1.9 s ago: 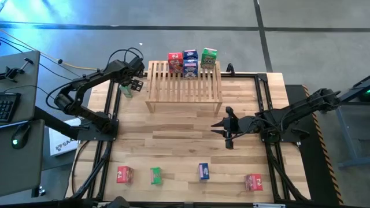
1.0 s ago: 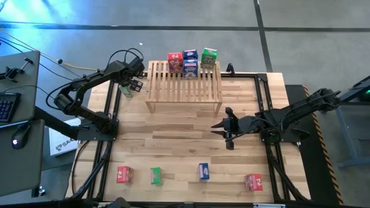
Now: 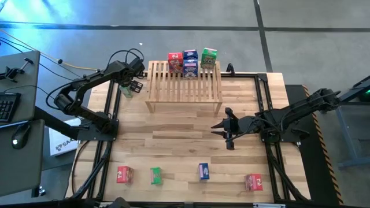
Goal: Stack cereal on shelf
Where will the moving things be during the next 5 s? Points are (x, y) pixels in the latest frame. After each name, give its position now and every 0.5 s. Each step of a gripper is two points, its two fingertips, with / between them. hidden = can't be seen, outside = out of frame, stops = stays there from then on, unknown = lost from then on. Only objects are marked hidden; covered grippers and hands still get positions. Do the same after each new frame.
green cereal box: (126, 90) (125, 91) (125, 92) (124, 92) (123, 93) (123, 93) (123, 94) (121, 94) (121, 92) (120, 81) (145, 95)
robot's left gripper: (122, 82)/(130, 87) (123, 84)/(128, 88) (120, 84)/(127, 88) (118, 85)/(125, 89) (118, 85)/(125, 89) (118, 85)/(125, 89) (120, 86)/(124, 89) (119, 87)/(121, 89) (112, 86)/(115, 88) (109, 76)/(112, 78) (133, 83)/(134, 86)

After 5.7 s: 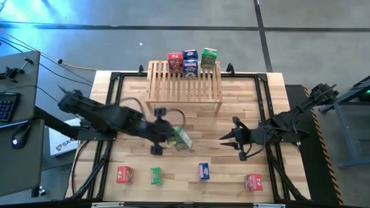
green cereal box: (180, 139) hidden hidden (184, 139) (183, 139) (184, 137) (185, 133) stops
robot's left gripper: (174, 130)/(174, 133) (184, 131)/(183, 134) (188, 130)/(187, 136) (179, 133)/(179, 139) (171, 157)/(171, 158) (177, 144)/(177, 144) (177, 133)/(177, 133) (174, 136)/(174, 136) (167, 133)/(167, 133) stops
robot's right gripper: (220, 144)/(220, 140) (219, 145)/(219, 141) (216, 145)/(216, 140) (205, 152)/(204, 139) (197, 144)/(195, 132) (196, 139)/(196, 131) (196, 141)/(195, 129) (186, 138)/(185, 125) (184, 137)/(183, 125) (185, 136)/(184, 130) (185, 137)/(184, 131)

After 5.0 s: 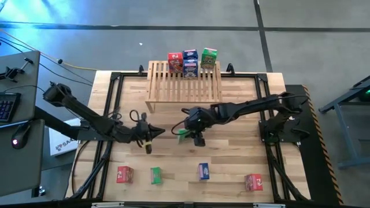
green cereal box: (186, 134) (197, 107) (210, 72) (209, 69) stops
robot's left gripper: (165, 131)/(165, 131) (162, 126)/(162, 126) (163, 122)/(163, 122) (163, 122)/(163, 122) (163, 122)/(163, 122) (163, 124)/(163, 124) (164, 122)/(164, 122) (167, 124)/(167, 124) stops
robot's right gripper: (185, 137)/(184, 131) (199, 108)/(198, 102) (209, 75)/(209, 69) (207, 71)/(208, 65) (205, 66)/(208, 56) (208, 66)/(208, 65) (207, 93)/(207, 92) (217, 119)/(217, 119) (233, 159)/(239, 154) (252, 187)/(265, 184) (249, 183)/(262, 181)

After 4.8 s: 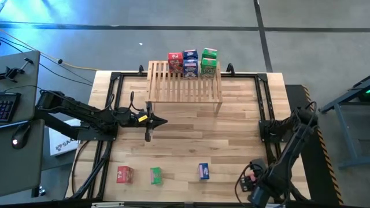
pink-red cereal box: (253, 183) (253, 181) hidden (208, 131) (188, 126) (184, 126) (179, 125) (175, 123) (172, 123) stops
robot's right gripper: (252, 184)/(265, 181) (247, 179)/(257, 177) (239, 171)/(244, 169) (202, 131)/(205, 126) (185, 126)/(186, 121) (180, 128)/(182, 119) (175, 127)/(176, 117) (175, 126)/(176, 117) (175, 126)/(176, 117) (190, 127)/(190, 118) (190, 126)/(190, 125)

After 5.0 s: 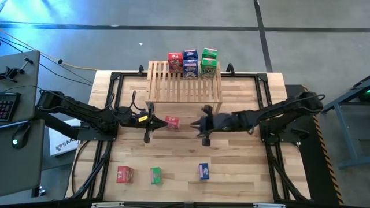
pink-red cereal box: (172, 123) (172, 123) (172, 123) (172, 123) (172, 123) (170, 115) (169, 95) (172, 71) stops
robot's left gripper: (168, 124)/(168, 124) (169, 122)/(169, 125) (172, 120)/(170, 128) (174, 116)/(172, 126) (174, 117)/(172, 126) (169, 117)/(167, 123) (168, 83)/(167, 88) (170, 70)/(170, 75) (172, 68)/(172, 74) (172, 66)/(172, 75) (171, 59)/(172, 68)
robot's right gripper: (190, 126)/(190, 125) (194, 116)/(194, 116) (194, 118)/(194, 118) stops

